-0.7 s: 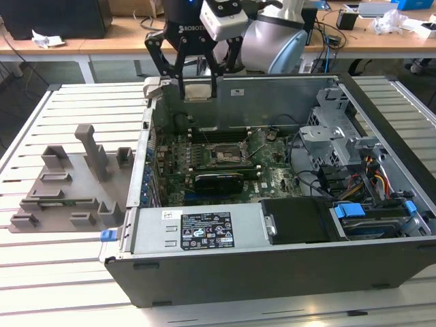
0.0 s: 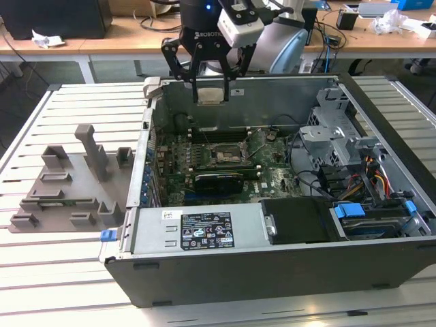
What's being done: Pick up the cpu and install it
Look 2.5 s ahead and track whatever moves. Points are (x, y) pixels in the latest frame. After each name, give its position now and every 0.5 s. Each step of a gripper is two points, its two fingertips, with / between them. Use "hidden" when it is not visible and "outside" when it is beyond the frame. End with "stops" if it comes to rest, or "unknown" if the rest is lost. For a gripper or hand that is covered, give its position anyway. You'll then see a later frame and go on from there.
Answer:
silver square CPU: (211, 95) (219, 97) (224, 99) (227, 100) (229, 101) (232, 102)
gripper: (223, 106)/(198, 107) (230, 107)/(205, 108) (237, 108)/(212, 109) (239, 109)/(214, 110) (241, 111)/(216, 112) (243, 112)/(219, 113)

